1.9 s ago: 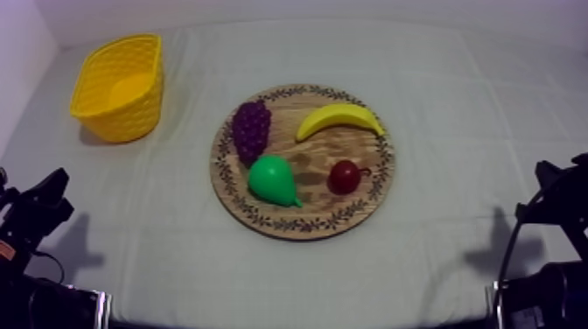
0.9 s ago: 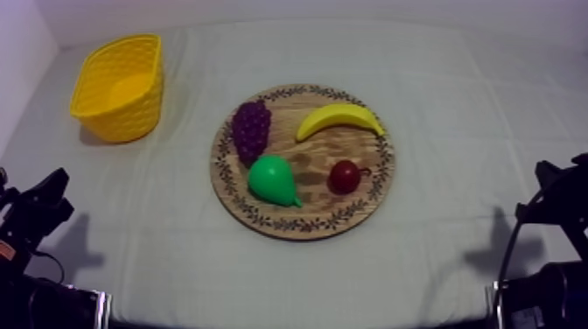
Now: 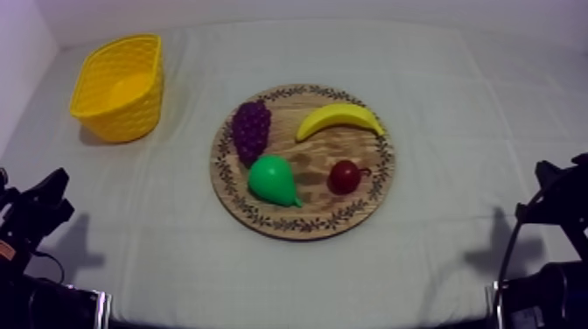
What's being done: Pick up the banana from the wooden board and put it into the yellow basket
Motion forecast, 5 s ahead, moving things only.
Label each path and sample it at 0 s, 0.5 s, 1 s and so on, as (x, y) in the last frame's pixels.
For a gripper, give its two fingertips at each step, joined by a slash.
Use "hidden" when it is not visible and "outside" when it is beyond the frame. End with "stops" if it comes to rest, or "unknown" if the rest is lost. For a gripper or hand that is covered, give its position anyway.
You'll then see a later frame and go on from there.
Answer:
robot's left gripper: (66, 174)/(66, 174) (74, 170)/(74, 170) (80, 71)/(80, 71) outside (295, 59)/(296, 59) (288, 62)/(316, 106) (280, 74)/(313, 115) (289, 77)/(319, 117) (303, 83)/(329, 119) (305, 94)/(328, 126) (317, 109)/(335, 134)

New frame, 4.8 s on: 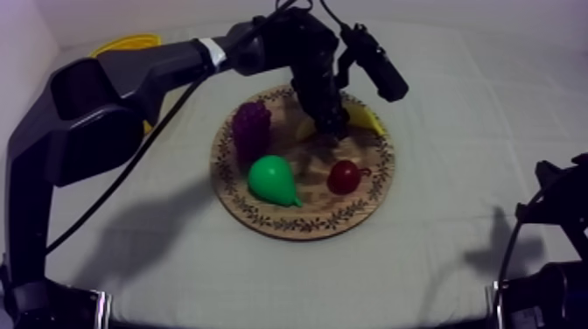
yellow banana: (340, 118) (345, 114) (300, 63) (230, 35) (122, 40) (117, 71) (121, 80) (122, 94) stops
robot's left gripper: (313, 103)/(333, 132) (323, 110)/(336, 125) (307, 79)/(321, 94) (195, 19)/(213, 28) (105, 53)/(123, 57) (102, 84)/(119, 87) (106, 88)/(124, 89) (105, 89)/(125, 90) (123, 78)/(124, 79) (77, 115)/(77, 115) (65, 175)/(65, 175)

